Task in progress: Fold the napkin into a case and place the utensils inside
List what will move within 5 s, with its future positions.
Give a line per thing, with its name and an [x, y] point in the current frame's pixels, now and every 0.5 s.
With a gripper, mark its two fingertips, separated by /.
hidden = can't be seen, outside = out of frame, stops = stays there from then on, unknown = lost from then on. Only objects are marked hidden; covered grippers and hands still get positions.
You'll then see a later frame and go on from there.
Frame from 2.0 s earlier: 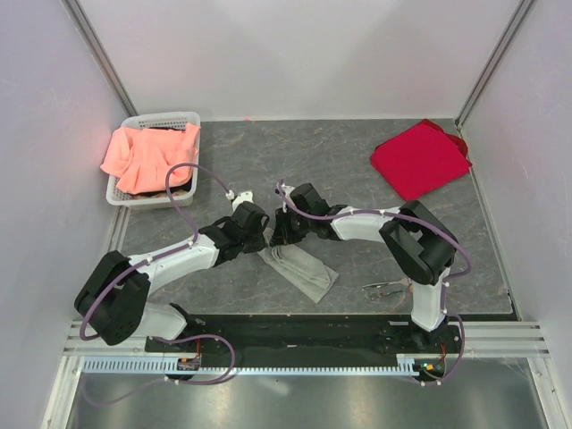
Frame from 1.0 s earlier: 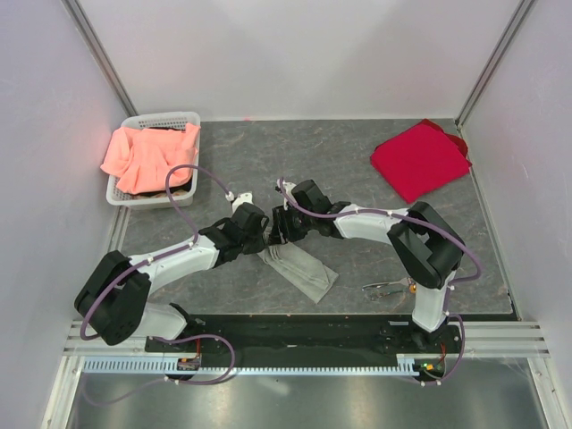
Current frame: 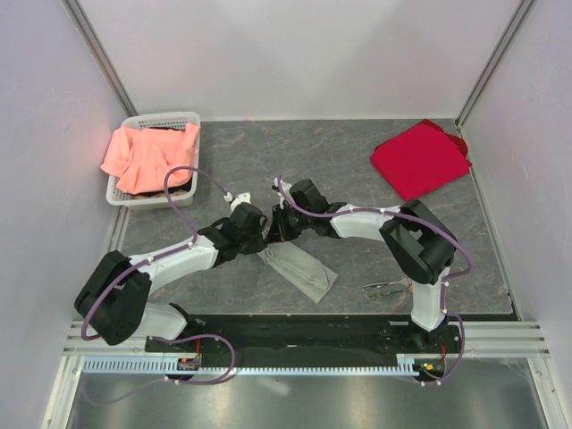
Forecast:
robot's right gripper: [267, 241]/[267, 241] [263, 248]/[263, 248] [265, 247]/[267, 246] [268, 243]/[273, 242] [266, 244]/[267, 244] [265, 247]/[268, 246] [270, 242]/[270, 242] [257, 246]/[257, 246] [267, 240]/[268, 240] [262, 252]/[262, 252] [275, 243]/[277, 243]

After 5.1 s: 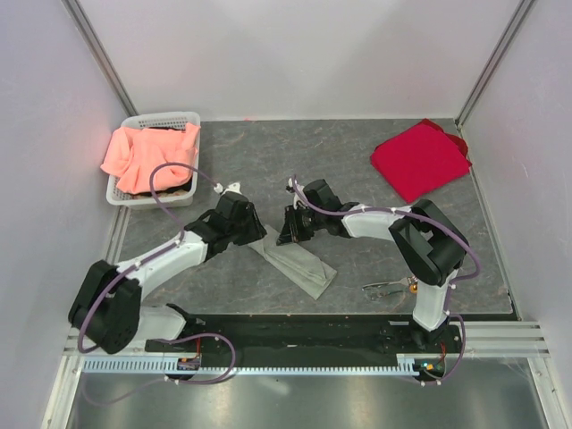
grey napkin: [295, 263] [295, 263] [278, 274] [277, 276] [289, 275] [298, 269] stops
robot's left gripper: [256, 234]/[265, 232] [257, 258]/[257, 258] [267, 247]/[267, 247] [263, 263]/[267, 261] [275, 271]/[277, 271] [275, 271]/[277, 270] [280, 287]/[283, 287] [282, 289]/[283, 289] [281, 287]/[284, 286] [286, 288]/[286, 288] [286, 289]/[286, 289]
robot's right gripper: [278, 243]/[279, 243] [281, 246]/[283, 246] [279, 256]/[281, 255] [284, 251]/[287, 250] [293, 245]/[295, 245] [289, 258]/[298, 254] [289, 274]/[300, 269] [291, 281]/[300, 277] [296, 278]/[296, 278] [295, 277]/[295, 277] [286, 278]/[286, 278]

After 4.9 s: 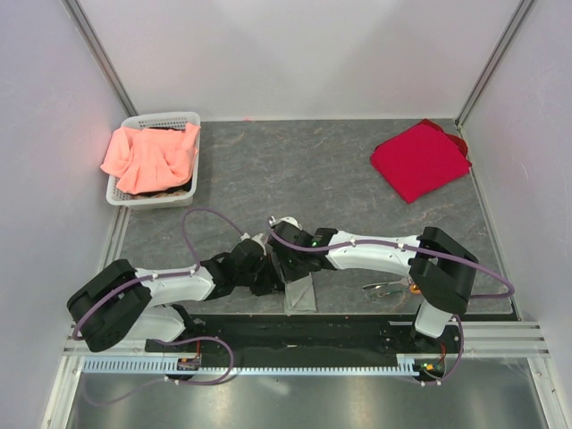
grey napkin: [299, 270] [293, 270] [294, 269] [298, 264] [298, 260] [298, 260] [297, 260] [296, 259] [281, 259] [258, 260] [273, 264]
robot's left gripper: [287, 289]/[287, 289] [280, 284]/[281, 284] [283, 248]/[283, 248] [286, 244]/[286, 244] [288, 239]/[288, 239] [266, 215]/[269, 214] [235, 240]/[240, 237] [237, 255]/[242, 252] [237, 255]/[243, 252] [235, 255]/[240, 252] [235, 251]/[239, 247]
robot's right gripper: [287, 278]/[287, 278] [284, 279]/[286, 279] [283, 279]/[287, 278] [289, 282]/[296, 279] [295, 292]/[296, 291] [286, 266]/[296, 261] [286, 270]/[299, 264] [280, 271]/[293, 266] [284, 263]/[284, 263] [260, 256]/[260, 256] [274, 272]/[274, 272]

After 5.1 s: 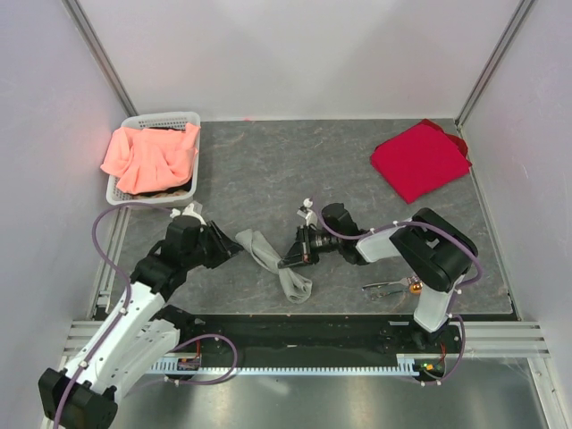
grey napkin: [277, 265] [290, 257] [300, 254] [317, 253] [333, 251] [338, 252] [339, 250] [323, 238] [309, 243] stops
robot's left gripper: [237, 250]/[242, 247] [248, 244]/[252, 242] [277, 238]/[278, 238] [304, 232]/[305, 231] [338, 233]/[339, 233] [337, 231]/[338, 230] [334, 239]/[335, 239] [298, 233]/[299, 233] [294, 226]/[295, 226] [313, 229]/[313, 229] [314, 223]/[316, 222]
robot's right gripper: [280, 267]/[280, 267] [292, 254]/[292, 254] [301, 252]/[301, 253] [320, 251]/[322, 255] [342, 244]/[353, 249] [346, 259]/[358, 260] [348, 270]/[354, 271] [325, 259]/[332, 256] [318, 256]/[331, 251] [307, 279]/[309, 278] [307, 269]/[312, 268]

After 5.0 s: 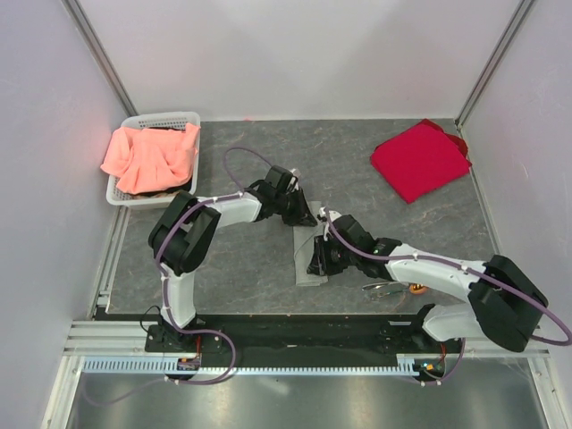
grey napkin: [309, 244] [309, 242] [316, 219] [339, 173] [341, 169] stops
silver fork: [390, 284] [390, 284] [390, 284] [390, 284] [390, 284] [390, 284] [390, 284] [377, 269] [346, 243] [307, 220] [297, 228]
robot's left gripper: [315, 223]/[316, 223] [278, 205]/[283, 203] [263, 239]/[268, 237] [269, 245]/[274, 244] [277, 250]/[283, 249] [291, 263]/[297, 264] [298, 270]/[304, 271] [300, 270]/[306, 270] [310, 248]/[321, 250] [295, 231]/[309, 233] [301, 244]/[301, 244]
robot's right gripper: [308, 271]/[312, 270] [303, 261]/[314, 259] [304, 236]/[318, 237] [332, 182]/[346, 183] [338, 173]/[365, 175] [384, 232]/[409, 249] [393, 274]/[403, 287] [389, 279]/[392, 284] [328, 223]/[328, 223] [307, 218]/[307, 218] [304, 214]/[319, 214]

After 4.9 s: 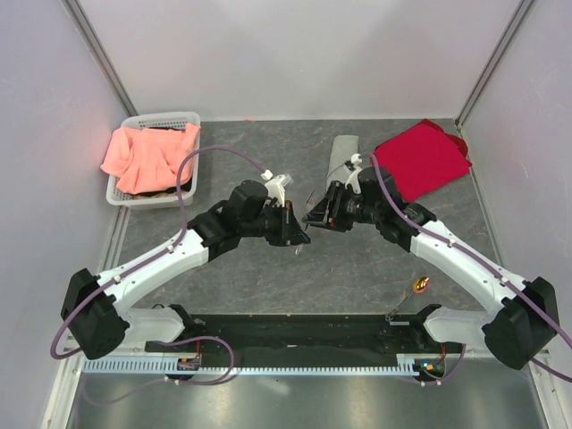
silver fork: [305, 222] [283, 243] [277, 259] [271, 262] [264, 238] [257, 213] [253, 205] [254, 197] [267, 205] [280, 213] [291, 214]
robot's left gripper: [309, 240]/[309, 240] [279, 267]/[279, 267] [272, 282]/[272, 282] [265, 288]/[265, 288] [233, 241]/[247, 249] [236, 226]/[246, 223] [240, 201]/[244, 202] [254, 177]/[254, 177] [276, 190]/[276, 190] [288, 197]/[288, 197] [302, 198]/[302, 198]
robot's right gripper: [304, 219]/[311, 222] [311, 224]/[319, 214] [289, 249]/[290, 244] [288, 257]/[288, 257] [283, 248]/[283, 248] [277, 220]/[277, 220] [276, 217]/[276, 217] [274, 235]/[281, 233] [300, 244]/[307, 239] [296, 240]/[302, 237] [295, 239]/[296, 239]

